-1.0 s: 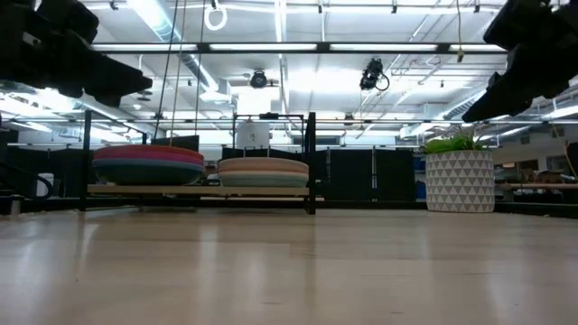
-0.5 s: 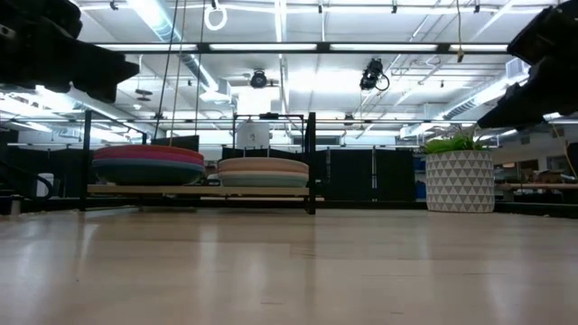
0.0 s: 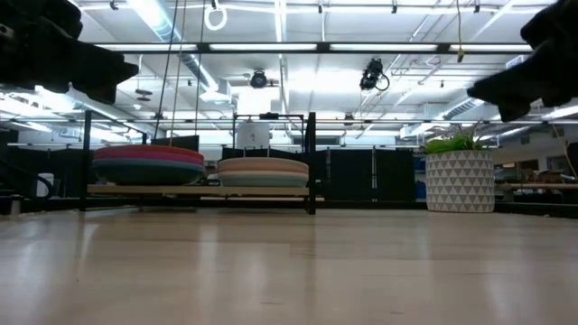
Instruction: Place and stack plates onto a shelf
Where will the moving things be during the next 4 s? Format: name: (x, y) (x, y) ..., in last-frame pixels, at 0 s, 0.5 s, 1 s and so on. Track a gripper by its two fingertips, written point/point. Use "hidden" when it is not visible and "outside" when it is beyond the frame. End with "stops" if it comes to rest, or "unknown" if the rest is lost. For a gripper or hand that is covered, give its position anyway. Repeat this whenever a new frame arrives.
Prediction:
robot's right gripper: (474, 93)/(469, 98) (469, 64)/(464, 70) stops

